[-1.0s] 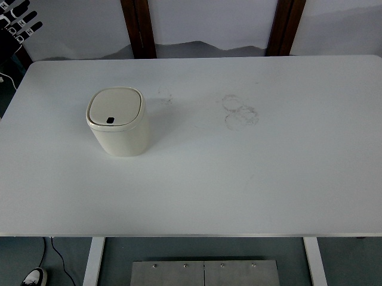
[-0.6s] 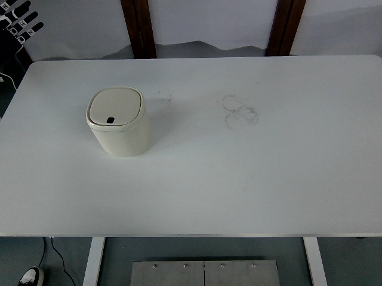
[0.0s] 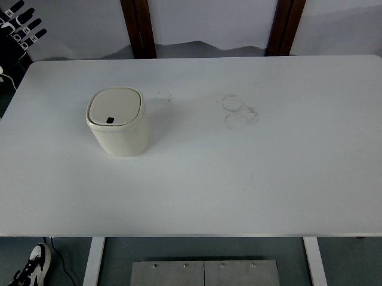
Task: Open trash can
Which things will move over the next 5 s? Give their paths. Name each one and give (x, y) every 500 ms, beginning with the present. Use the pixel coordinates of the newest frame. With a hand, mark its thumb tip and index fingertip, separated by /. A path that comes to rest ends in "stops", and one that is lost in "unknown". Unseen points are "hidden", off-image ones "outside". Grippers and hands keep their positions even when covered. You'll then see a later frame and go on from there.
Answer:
cream trash can lid: (115, 107) (115, 107) (115, 107) (115, 107) (115, 107) (115, 107) (115, 107) (115, 107) (115, 106) (114, 83) (114, 76)
black and white robot hand: (31, 15)/(23, 2) (31, 16)/(23, 4) (47, 7)/(39, 0) (80, 39)/(76, 20) (107, 79)/(107, 45) (116, 113)/(121, 79) (121, 118)/(126, 86) (123, 125)/(127, 93) (121, 124)/(126, 91) (118, 101)/(123, 67) (115, 68)/(117, 31)

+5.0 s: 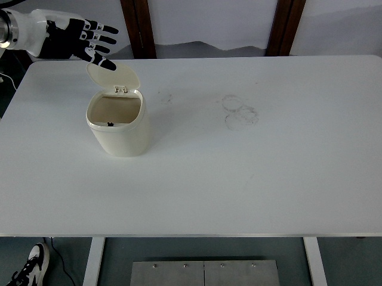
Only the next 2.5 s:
black and white robot hand: (115, 69)/(118, 32) (95, 10)/(97, 1) outside outside outside outside

